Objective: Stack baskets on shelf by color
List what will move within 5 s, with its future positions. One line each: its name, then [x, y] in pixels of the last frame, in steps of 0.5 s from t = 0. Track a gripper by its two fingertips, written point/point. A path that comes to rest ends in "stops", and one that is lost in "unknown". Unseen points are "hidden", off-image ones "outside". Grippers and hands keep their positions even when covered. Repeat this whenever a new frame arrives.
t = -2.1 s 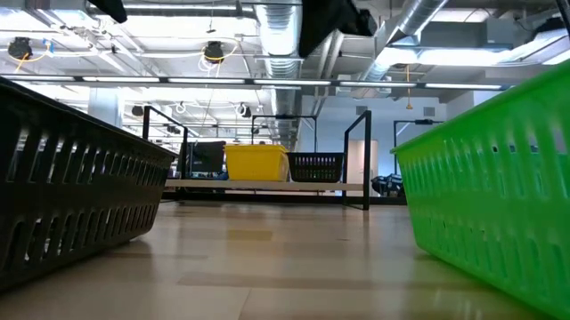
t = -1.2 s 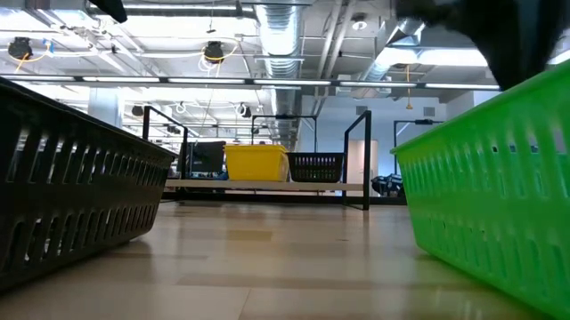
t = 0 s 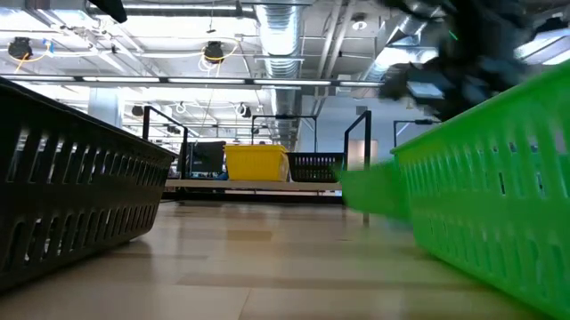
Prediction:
green slotted basket: [401, 188] [277, 36] [222, 33] [222, 94] [239, 151] [238, 174] [238, 182] [239, 191] stops
robot's left gripper: [123, 23]/[123, 23] [113, 16]/[113, 15] [111, 14]/[111, 14] [114, 16]/[115, 16] [114, 18]/[115, 17] [115, 19]/[116, 19] [115, 19]/[116, 19] [119, 44]/[120, 43] [135, 96]/[136, 95] [156, 163]/[157, 162] [187, 134]/[188, 133]
robot's right gripper: [475, 180]/[476, 180] [292, 37]/[292, 38] [230, 56]/[230, 56] [280, 135]/[280, 135] [298, 155]/[299, 155] [289, 178]/[291, 178] [272, 159]/[287, 165] [312, 66]/[323, 74] outside outside outside

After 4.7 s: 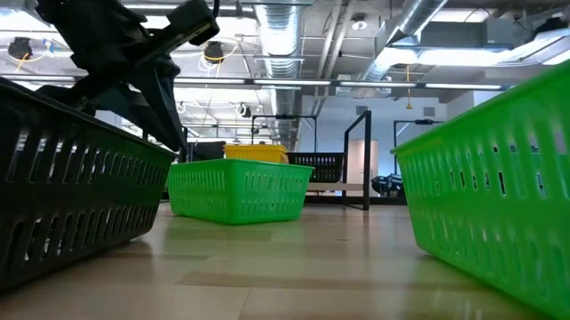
green slotted basket: [239, 191] [239, 191] [239, 191] [239, 191] [239, 191] [244, 181] [231, 124] [179, 54] [190, 70] [201, 86] [202, 108]
robot's left gripper: [180, 150]/[181, 149] [223, 77]/[223, 76] [174, 128]/[173, 128] [179, 132]/[167, 133] [196, 173]/[175, 178] [181, 190]/[171, 192] [248, 102]/[248, 102] [197, 50]/[197, 50] [213, 68]/[213, 68] [220, 85]/[220, 85] [232, 104]/[232, 104]

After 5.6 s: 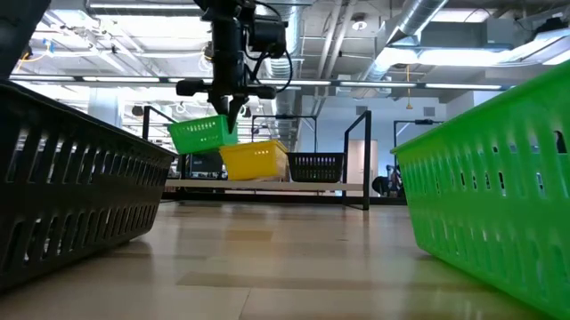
green slotted basket: [203, 134] [201, 132] [202, 144] [202, 152] [199, 151] [199, 151] [202, 157] [205, 163] stops
yellow plastic bin: [254, 161] [256, 163] [258, 160] [261, 160] [264, 164] [264, 164] [268, 164] [271, 164] stops
black slotted basket: [315, 167] [315, 167] [317, 167] [320, 167] [324, 167] [324, 167] [328, 167] stops
robot's left gripper: [229, 133]/[229, 133] [224, 130]/[224, 130] [231, 146]/[231, 146] [227, 151]/[227, 151] [227, 151]/[227, 151] [227, 151]/[227, 151] [231, 164]/[231, 164] [228, 163]/[232, 164] [224, 147]/[237, 150] [221, 111]/[233, 114] [219, 57]/[233, 57]

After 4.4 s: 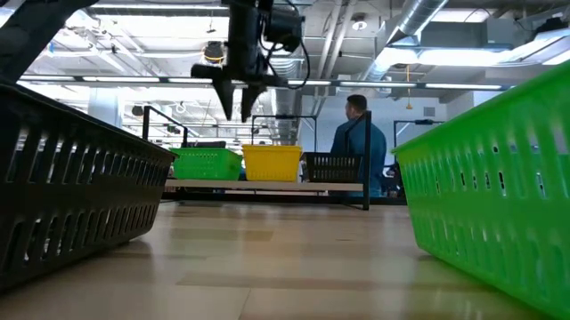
robot's left gripper: [229, 119]/[241, 121] [222, 71]/[236, 72] [161, 54]/[171, 53] [88, 100]/[94, 101] [96, 108]/[101, 109] [101, 139]/[106, 139] [105, 138]/[111, 138] [94, 123]/[100, 122] [93, 150]/[99, 150] [95, 169]/[100, 169] [97, 173]/[102, 173]
robot's right gripper: outside outside outside outside [448, 4]/[448, 4] outside outside outside stops

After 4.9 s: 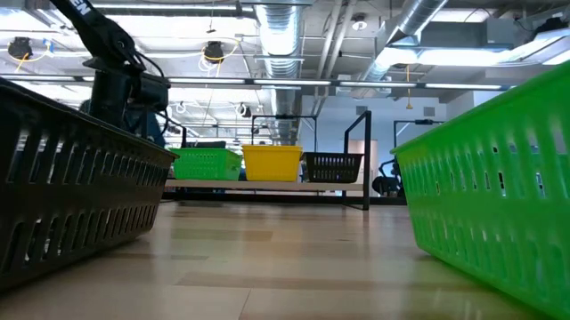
black slotted basket: hidden hidden hidden hidden hidden [105, 132] [144, 64] [227, 36] [263, 110] [285, 180] [307, 167]
robot's left gripper: [92, 177]/[97, 177] [96, 161]/[101, 162] [83, 165]/[100, 170] [87, 179]/[103, 184] [87, 177]/[88, 178] [75, 114]/[75, 114] [121, 40]/[121, 40] [216, 42]/[216, 42] [232, 119]/[232, 119] [276, 162]/[276, 162] [280, 145]/[280, 145]
robot's right gripper: outside outside outside outside outside outside outside outside outside [429, 6]/[429, 6] [430, 5]/[430, 5]

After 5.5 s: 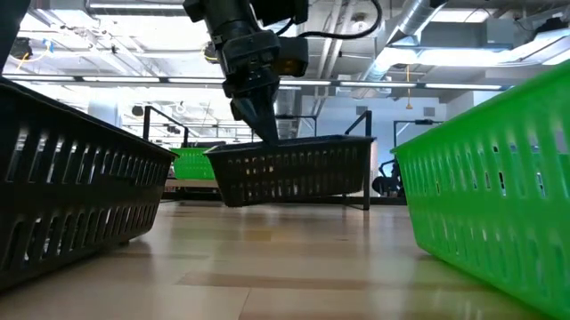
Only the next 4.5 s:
black slotted basket: [290, 171] [291, 194] [290, 193] [290, 193] [290, 193] [290, 193] [290, 193] [290, 193] [290, 193] [270, 132]
robot's left gripper: [273, 147]/[273, 147] [268, 171]/[268, 171] [281, 153]/[285, 149] [247, 41]/[251, 37] outside outside outside [116, 6]/outside stops
robot's right gripper: [430, 5]/[430, 5] [429, 2]/[429, 3] [429, 2]/[429, 3] outside outside [315, 89]/[315, 92] [259, 108]/[260, 119] [271, 151]/[270, 157] [288, 197]/[286, 199] [304, 140]/[304, 140]

